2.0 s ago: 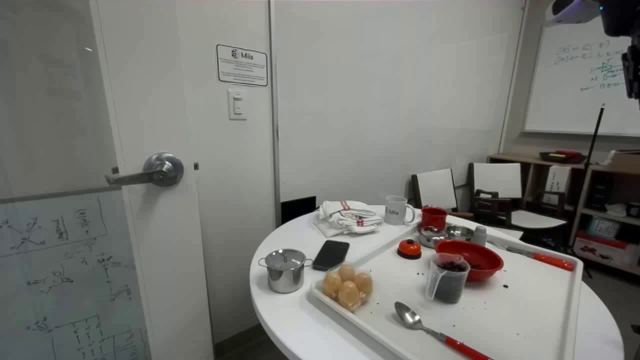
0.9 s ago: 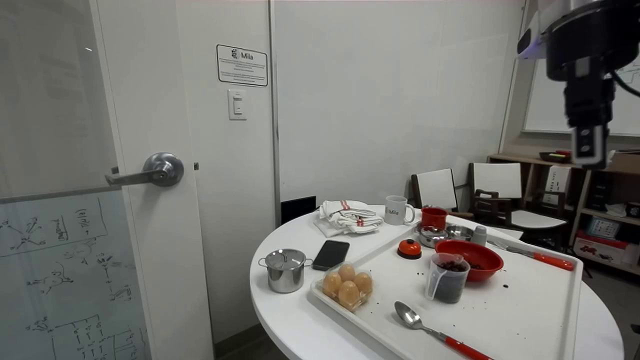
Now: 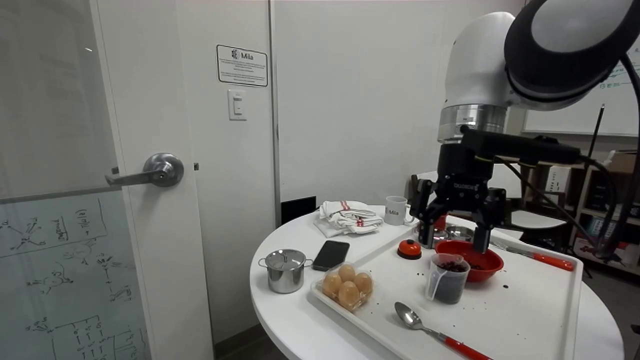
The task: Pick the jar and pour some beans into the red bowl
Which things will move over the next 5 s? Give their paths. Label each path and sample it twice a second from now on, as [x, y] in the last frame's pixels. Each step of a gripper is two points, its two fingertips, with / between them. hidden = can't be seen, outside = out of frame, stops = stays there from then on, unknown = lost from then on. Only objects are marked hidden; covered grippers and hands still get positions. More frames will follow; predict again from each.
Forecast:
gripper: [476, 251]/[427, 247] [475, 267]/[417, 259] [477, 272]/[426, 259] [462, 286]/[424, 269] [450, 286]/[422, 267] [457, 283]/[422, 267] [461, 273]/[428, 261] [452, 274]/[437, 270] [464, 287]/[430, 278] [487, 298]/[441, 287] [480, 288]/[445, 279]

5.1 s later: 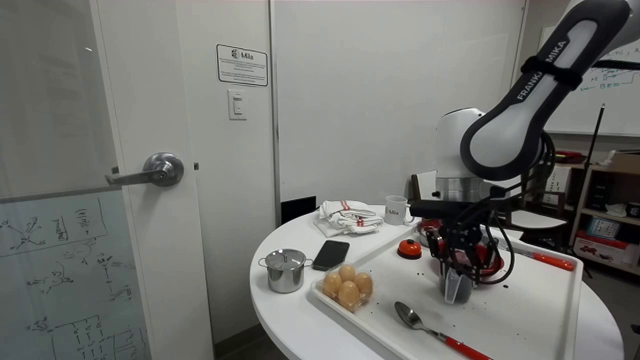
clear plastic measuring jar of beans: [457, 280] [459, 280] [462, 269] [468, 263] [473, 259] [473, 252] [453, 236] [453, 229] [458, 224] [455, 218] [455, 211]
gripper: [474, 285]/[446, 278] [462, 281]/[449, 277] [462, 268]/[449, 265] [495, 249]/[479, 246] [490, 250]/[475, 247] [475, 237]/[463, 236] [462, 218]/[449, 217] [467, 206]/[455, 205] [473, 202]/[462, 201] [471, 195]/[460, 194] [473, 190]/[462, 189]

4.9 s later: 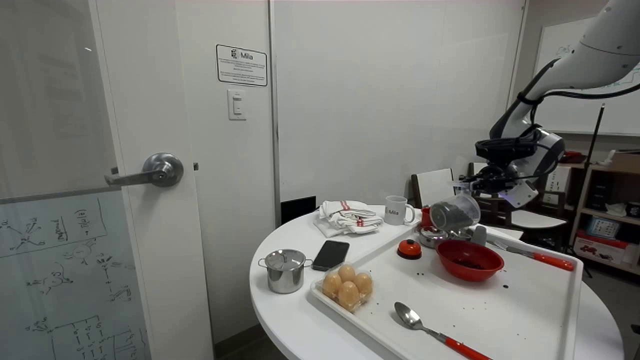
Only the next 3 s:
clear plastic measuring jar of beans: [455, 212] [456, 209] [449, 226] [445, 237] [447, 248] [445, 271] [463, 280]
gripper: [473, 190]/[462, 189] [475, 187]/[464, 186] [462, 204]/[453, 203] [454, 217]/[444, 216] [449, 229]/[438, 227] [438, 269]/[428, 264] [459, 284]/[447, 277]

